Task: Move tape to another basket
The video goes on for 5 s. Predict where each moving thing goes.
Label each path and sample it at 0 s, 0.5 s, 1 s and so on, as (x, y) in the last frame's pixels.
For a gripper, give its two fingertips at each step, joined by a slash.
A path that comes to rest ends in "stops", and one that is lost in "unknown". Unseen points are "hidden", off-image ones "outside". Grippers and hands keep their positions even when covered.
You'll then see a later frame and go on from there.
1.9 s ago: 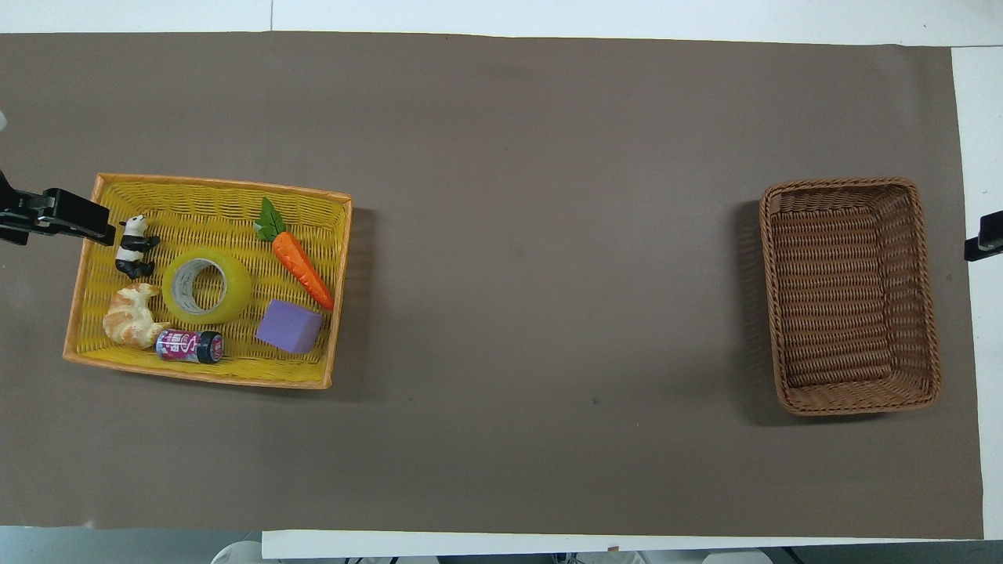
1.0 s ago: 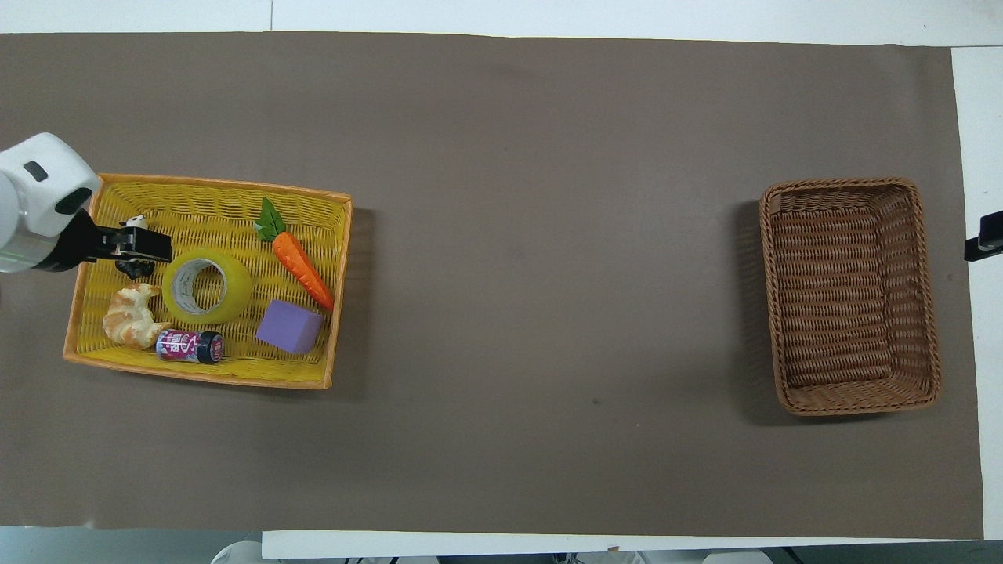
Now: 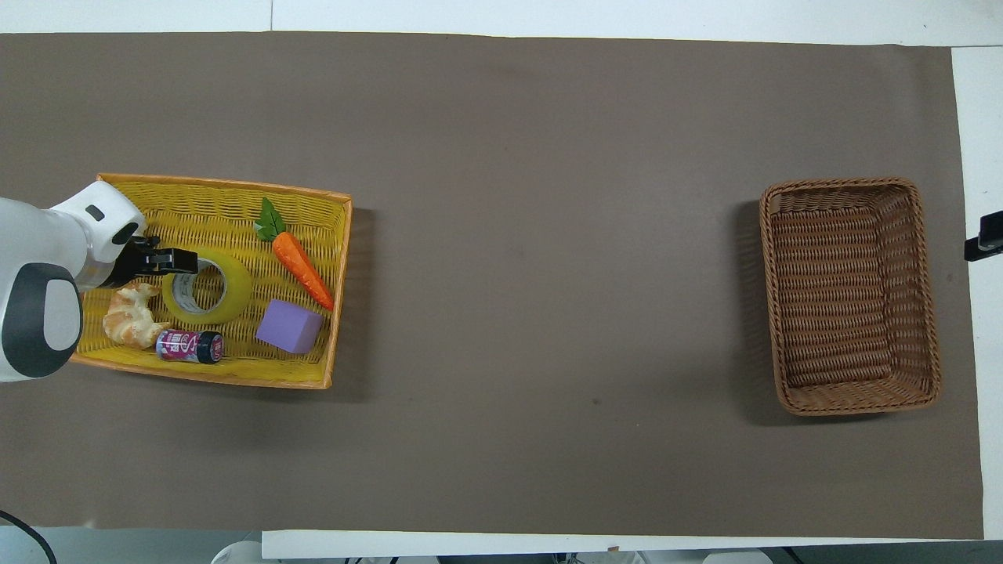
yellow tape roll: (207, 287) (207, 287) (205, 284) (193, 251) (366, 228) (507, 240) (535, 247) (531, 249) stops
robot's left gripper: (189, 265)/(136, 268) (197, 279)/(153, 283) (186, 283)/(172, 284) (172, 253)/(158, 254) (326, 221)/(312, 225) (492, 257)/(478, 263) (511, 261)/(496, 268) (504, 262)/(490, 268) stops
robot's right gripper: outside/(973, 251) outside/(973, 251) outside/(973, 251) outside/(973, 251) outside/(973, 251) outside/(970, 256) (937, 255)/(859, 260) (824, 270)/(776, 265) (733, 253)/(704, 232) (647, 259)/(613, 242) (612, 264)/(577, 247)

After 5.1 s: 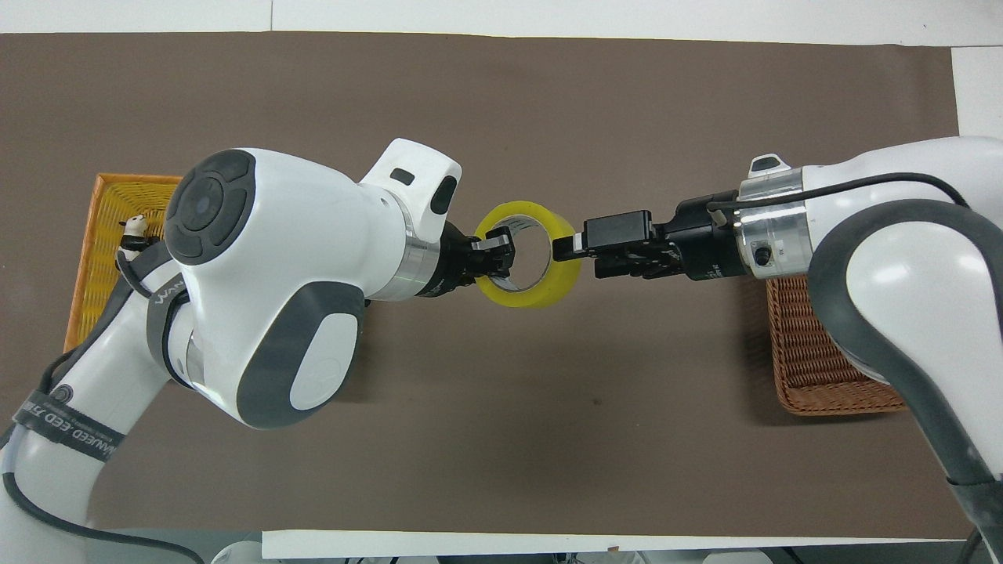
yellow tape roll: (528, 254) (528, 254) (527, 254) (525, 255) (525, 255) (523, 255) (525, 255) (532, 252) (623, 245) (768, 258) (851, 284)
robot's left gripper: (500, 265)/(485, 271) (500, 265)/(485, 272) (500, 265)/(485, 272) (499, 266)/(485, 272) (499, 267)/(484, 273) (498, 267)/(483, 273) (503, 267)/(479, 277) (467, 239)/(396, 264) (139, 203)/(72, 215) (99, 205)/(32, 216) (70, 206)/outside
robot's right gripper: (607, 266)/(571, 249) (597, 271)/(560, 256) (593, 275)/(555, 260) (586, 278)/(551, 261) (579, 277)/(550, 264) (572, 275)/(551, 267) (572, 275)/(552, 267) (575, 274)/(555, 266) (660, 261)/(647, 250) (800, 276)/(796, 269) (885, 301)/(879, 296)

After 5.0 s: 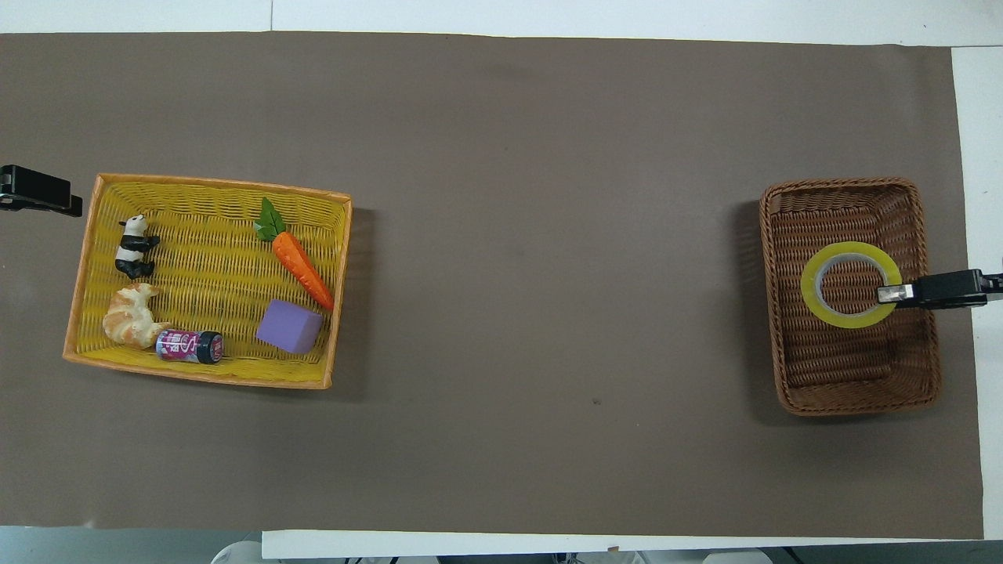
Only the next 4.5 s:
yellow tape roll: (851, 284) (846, 299) (834, 304) (828, 306) (832, 300) stops
robot's right gripper: (883, 300)/(878, 295) (877, 312)/(874, 309) (865, 314)/(859, 313) (861, 315)/(854, 315) (873, 307)/(859, 310) (893, 284)/(870, 297) (896, 259)/(852, 276) (970, 262)/(898, 265) outside/(970, 270) outside/(981, 257)

